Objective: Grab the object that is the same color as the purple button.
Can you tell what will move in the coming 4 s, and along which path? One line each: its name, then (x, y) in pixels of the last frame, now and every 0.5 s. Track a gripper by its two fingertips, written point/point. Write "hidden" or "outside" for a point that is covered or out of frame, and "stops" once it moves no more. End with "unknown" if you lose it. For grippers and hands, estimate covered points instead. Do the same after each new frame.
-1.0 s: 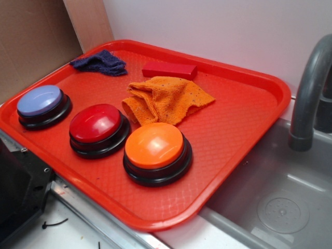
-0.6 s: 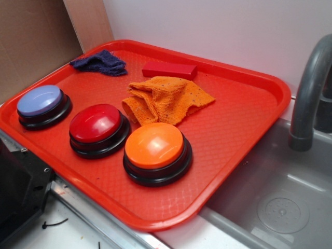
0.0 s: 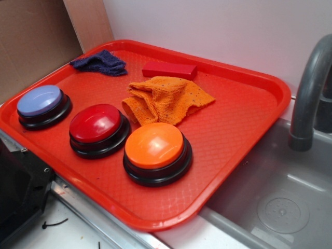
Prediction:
purple cloth: (101, 63) (101, 63) (101, 63) (101, 63) (101, 63) (101, 63) (101, 63) (103, 53) (111, 30)
robot's right gripper: outside (65, 17)/outside (95, 44)/(124, 24) (109, 62)/(136, 46) (101, 71)/(127, 57) (97, 76)/(123, 63) (103, 75)/(120, 64) (102, 73)/(116, 67) (109, 38)/(125, 34)

